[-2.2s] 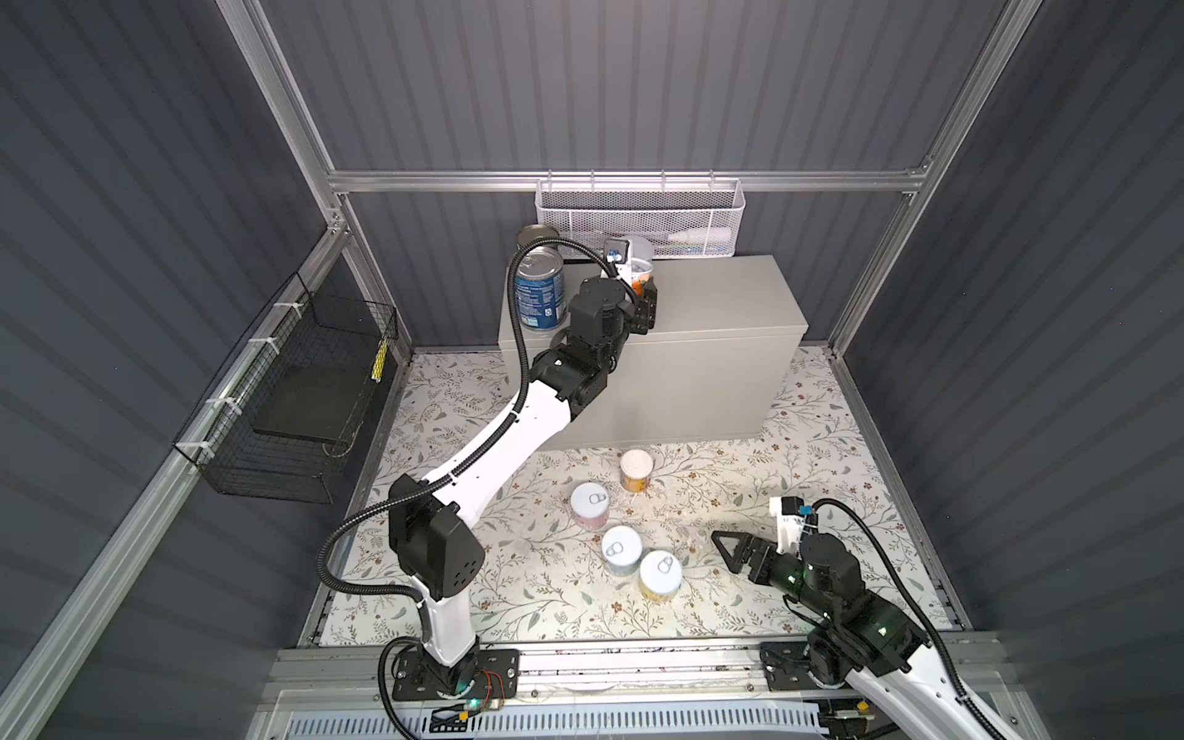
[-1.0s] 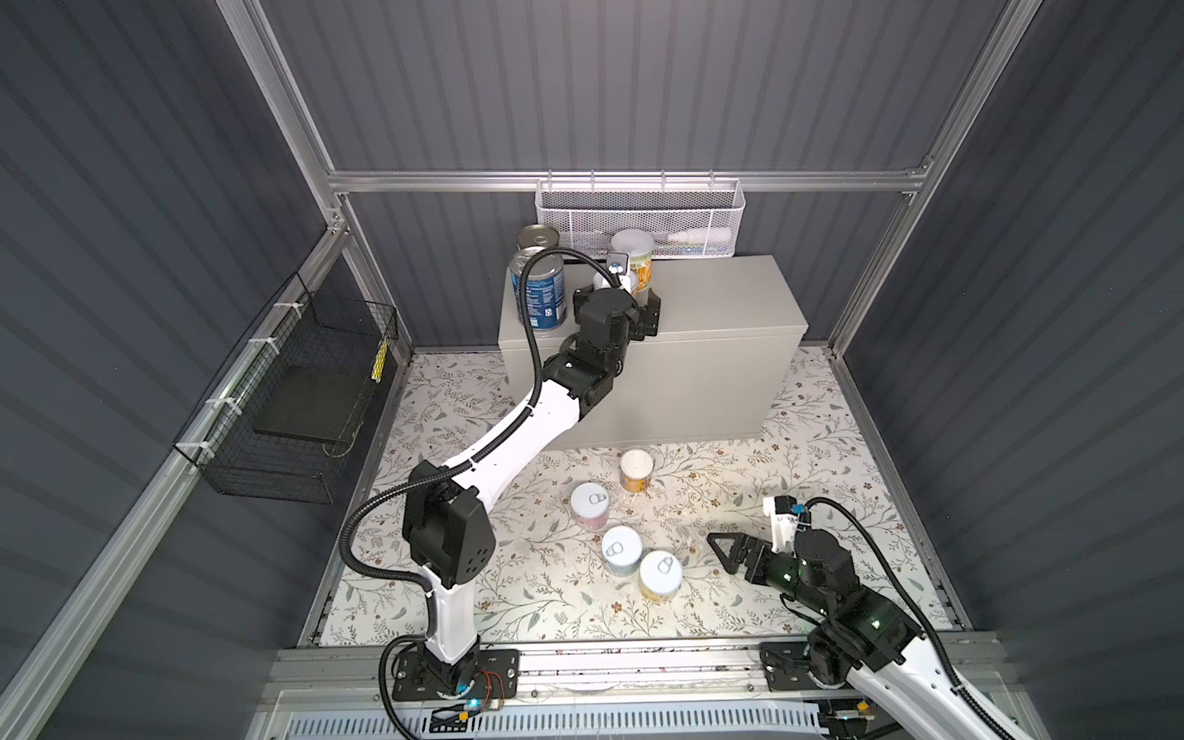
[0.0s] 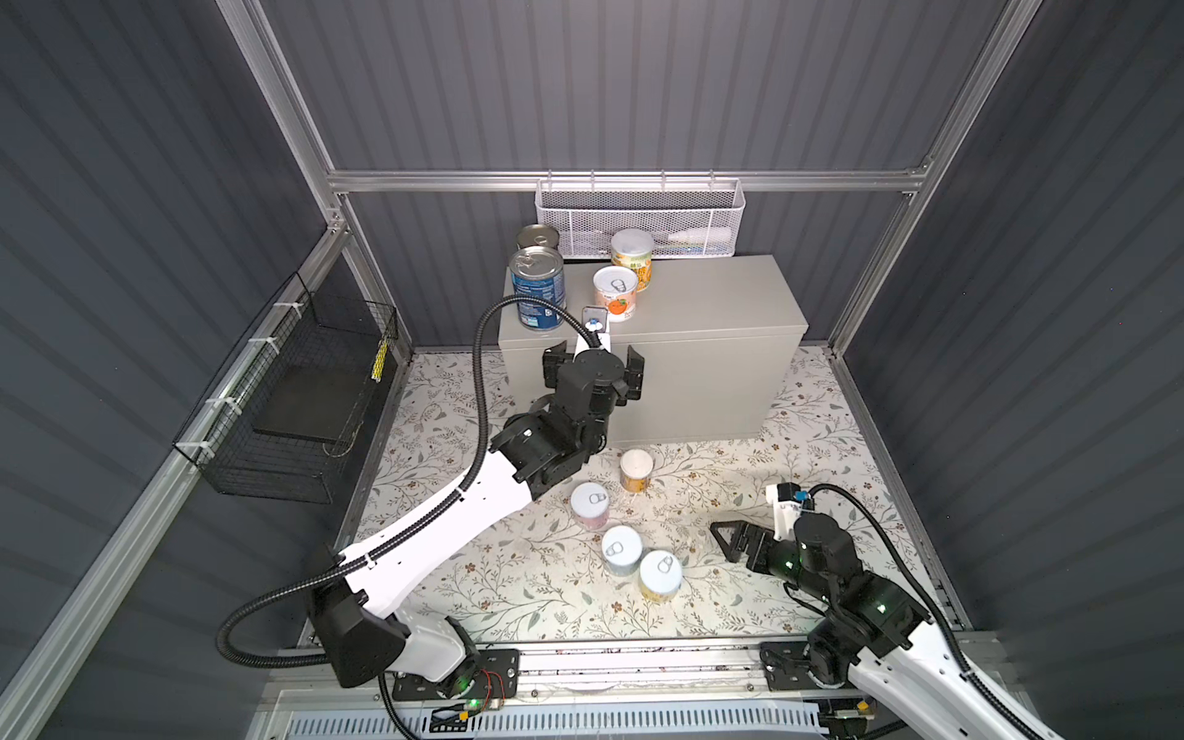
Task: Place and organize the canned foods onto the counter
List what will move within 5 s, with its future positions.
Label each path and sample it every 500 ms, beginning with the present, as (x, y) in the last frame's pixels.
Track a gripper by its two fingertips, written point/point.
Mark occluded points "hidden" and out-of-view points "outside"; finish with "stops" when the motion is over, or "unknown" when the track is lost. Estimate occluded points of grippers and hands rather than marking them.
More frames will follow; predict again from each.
robot's left gripper: (569, 345)/(629, 350) (532, 422)/(587, 428) (530, 467)/(583, 468) (586, 511)/(637, 525) (598, 531)/(647, 549) (591, 533)/(637, 547) (595, 538)/(639, 551) (598, 537)/(643, 551) (584, 540)/(631, 555) (581, 560)/(624, 579) (600, 544)/(641, 563)

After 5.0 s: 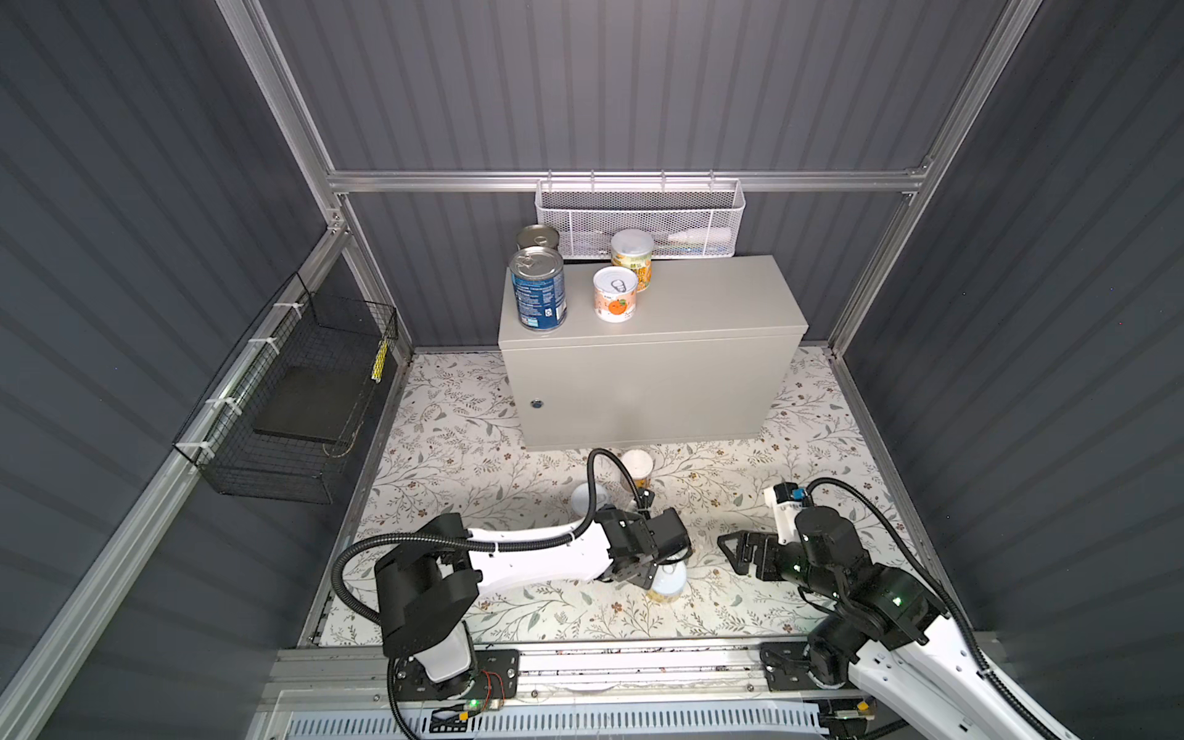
robot's left gripper: (600, 544)/(641, 563) (606, 539)/(641, 554) (602, 524)/(638, 538) (622, 508)/(657, 525) (639, 506)/(675, 523) (646, 507)/(682, 524) (648, 510)/(684, 524) (660, 509)/(696, 521) (663, 509)/(699, 519) (662, 508)/(697, 515) (641, 487)/(687, 493)
robot's right gripper: (719, 538)/(756, 538) (719, 538)/(756, 538) (710, 536)/(744, 528) (689, 560)/(715, 530) (669, 551)/(698, 518) (664, 537)/(693, 509) (663, 531)/(692, 503) (664, 530)/(694, 502) stops

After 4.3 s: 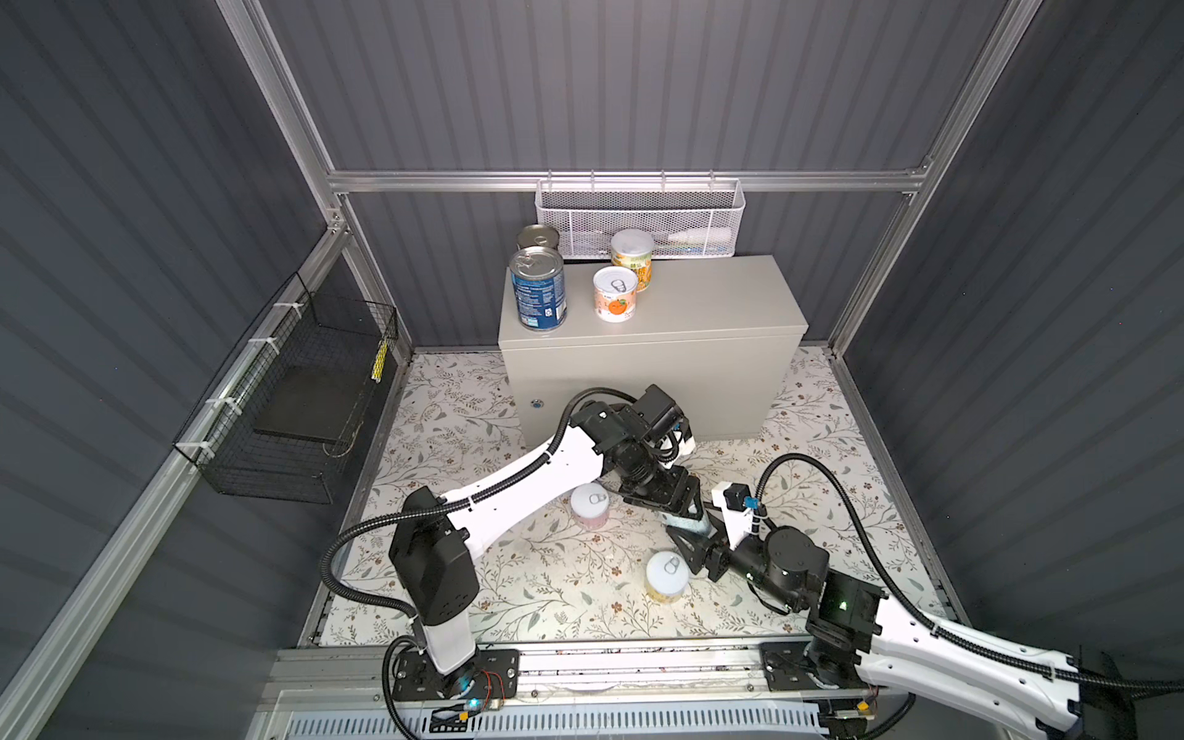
short light blue can: (684, 518) (684, 517) (684, 516) (683, 494) (701, 456) (716, 395) (702, 317) (685, 281) (674, 275) stops
robot's left gripper: (664, 507)/(699, 516) (647, 491)/(693, 499) (617, 482)/(665, 488) (559, 474)/(610, 472) (531, 493)/(582, 491) (526, 495)/(576, 495) (527, 490)/(577, 494) (519, 488)/(571, 493) stops
robot's right gripper: (670, 526)/(695, 503) (673, 531)/(697, 509) (673, 532)/(697, 511) (669, 512)/(694, 489) (692, 482)/(717, 458) (700, 420)/(731, 403) (685, 326)/(716, 315) (664, 286)/(695, 275) (660, 280)/(691, 268) (665, 249)/(698, 238) (666, 259)/(703, 249)

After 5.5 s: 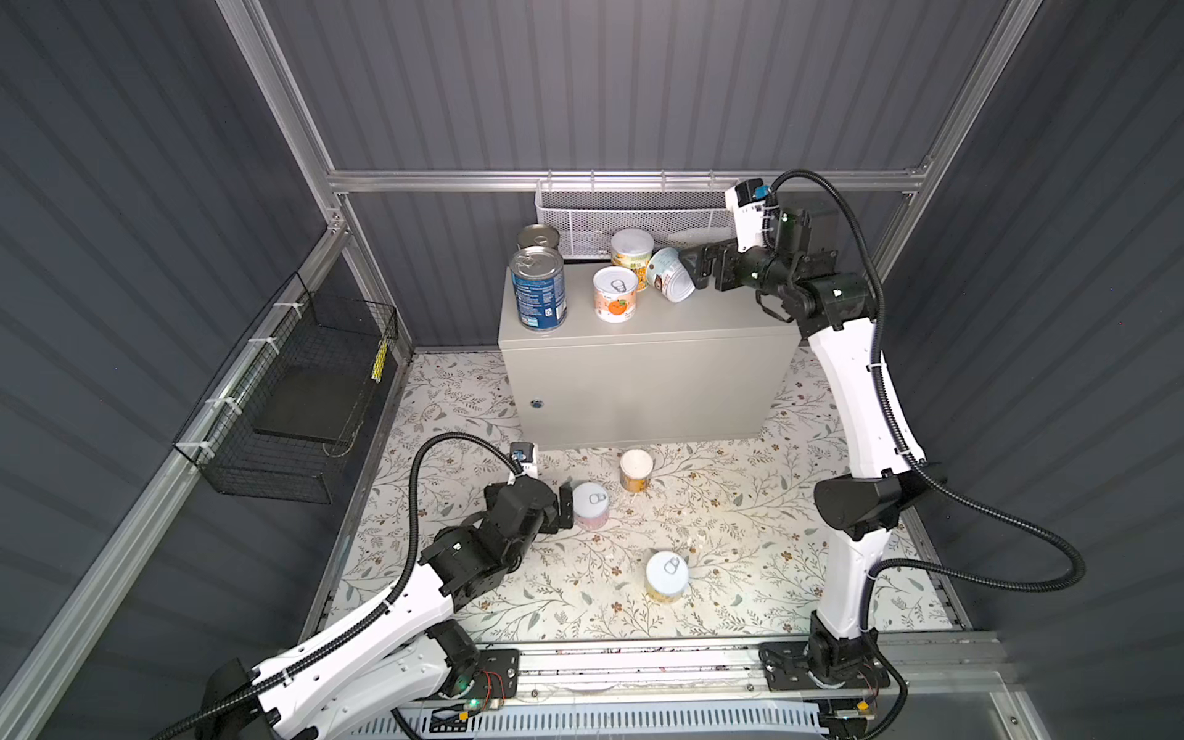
short light blue can: (672, 276) (673, 270) (675, 266) (675, 276) (694, 307) (716, 333) (716, 336) (714, 347) (709, 355) (714, 348) (735, 329)
robot's left gripper: (516, 484)/(567, 486) (515, 485)/(566, 486) (516, 486)/(567, 488) (518, 486)/(569, 489) (548, 426)/(599, 421) (630, 388)/(672, 375) (671, 364)/(708, 353) (680, 354)/(718, 343) (692, 356)/(726, 347) (704, 347)/(737, 343) (723, 323)/(762, 328)
robot's right gripper: (678, 255)/(719, 242) (662, 286)/(698, 274) (658, 282)/(688, 273) (661, 291)/(686, 280) (678, 325)/(703, 310) (698, 353)/(723, 333) (698, 361)/(720, 339) (693, 374)/(709, 352) (688, 386)/(705, 361) (690, 387)/(714, 354) (709, 384)/(745, 350)

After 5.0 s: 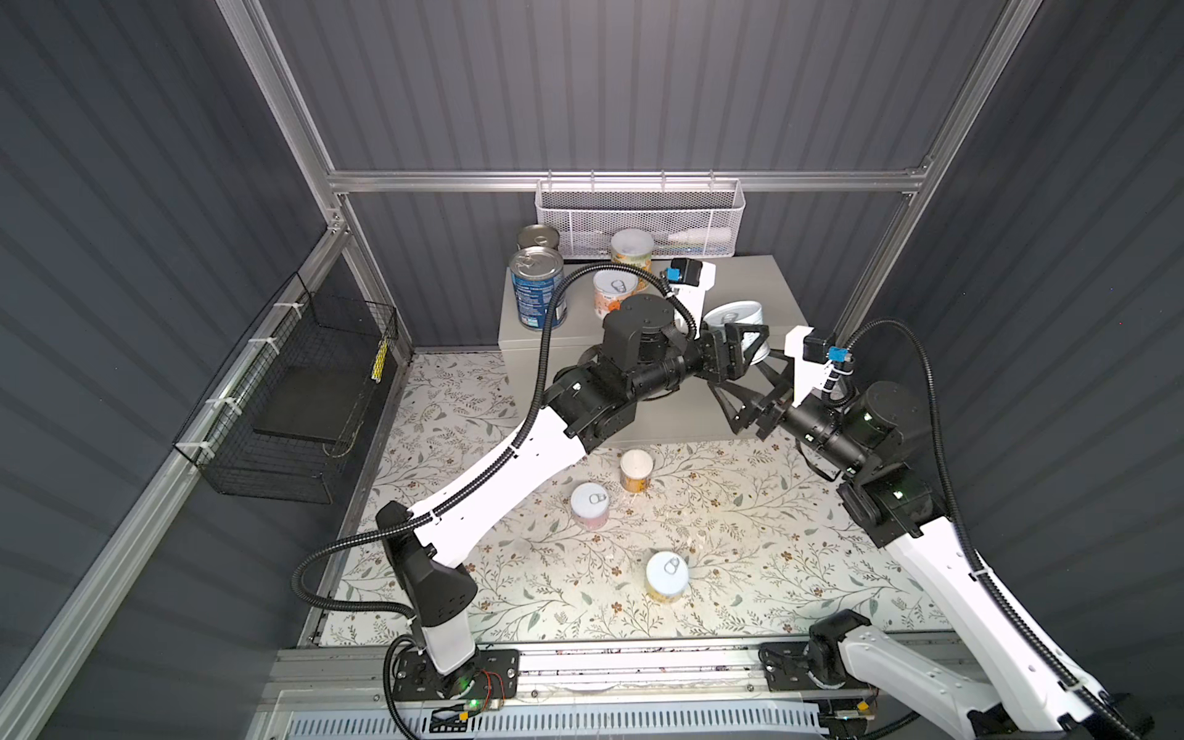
short light blue can: (736, 327) (735, 308) (712, 300) (689, 289) (680, 285) stops
robot's left gripper: (723, 322)/(762, 328) (717, 299)/(759, 312) (683, 285)/(726, 297) (670, 280)/(709, 288) (651, 273)/(702, 283) (664, 280)/(717, 296) (661, 298)/(718, 316) (600, 385)/(657, 401) (621, 479)/(671, 503) (650, 527)/(698, 557) (646, 547)/(694, 575)
robot's right gripper: (709, 385)/(745, 351) (717, 394)/(757, 365) (739, 411)/(781, 383) (739, 440)/(776, 413) (728, 449)/(763, 424) (739, 458)/(775, 437) (748, 468)/(786, 453) (749, 489)/(789, 479) (746, 506)/(784, 500) (755, 515)/(793, 511) (754, 516)/(791, 511)

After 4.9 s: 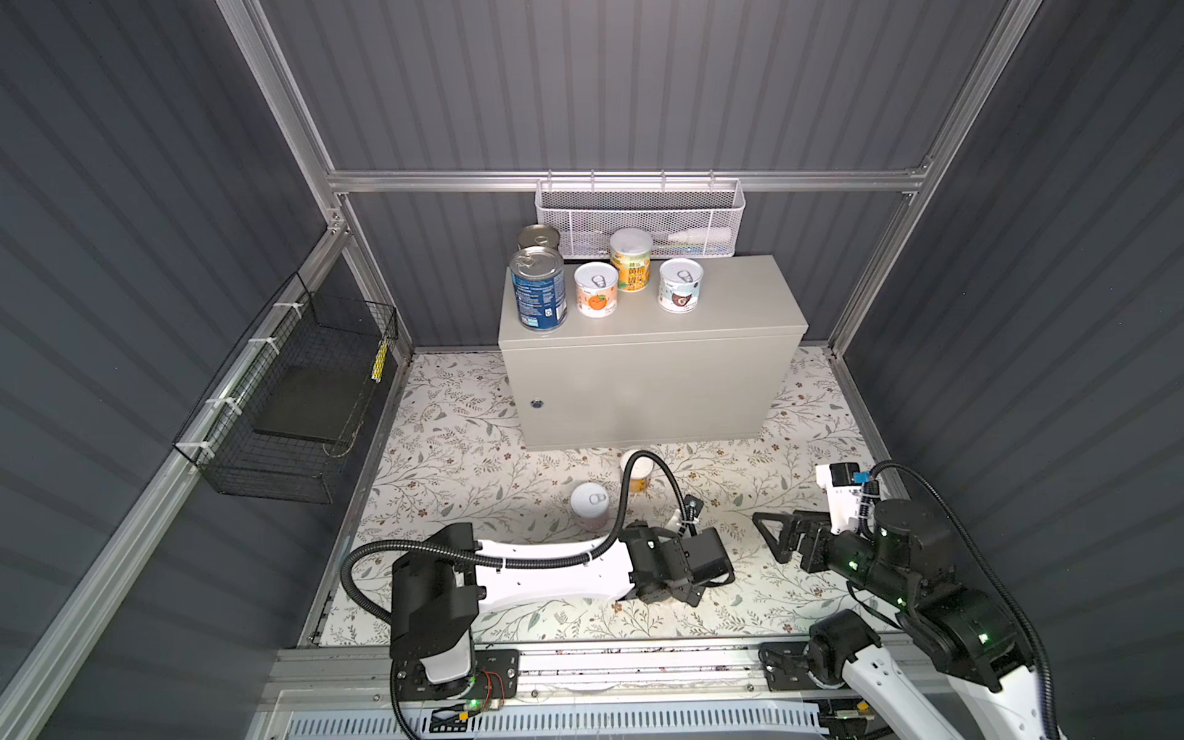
short yellow can with pull-tab lid: hidden hidden hidden hidden (620, 501) (628, 495) (641, 496) (649, 498) (652, 494) stops
robot's left gripper: (645, 545)/(693, 573) (644, 559)/(687, 583) (646, 561)/(683, 580) (626, 537)/(664, 550) (605, 494)/(642, 505) (609, 475)/(645, 483) (623, 482)/(658, 489) (631, 486)/(666, 492) stops
robot's right gripper: (754, 516)/(791, 511) (755, 516)/(792, 512) (756, 517)/(794, 512) (756, 517)/(794, 513) (728, 526)/(762, 519) (667, 558)/(697, 529) (643, 533)/(675, 497) (645, 508)/(679, 474) (638, 509)/(668, 474) stops

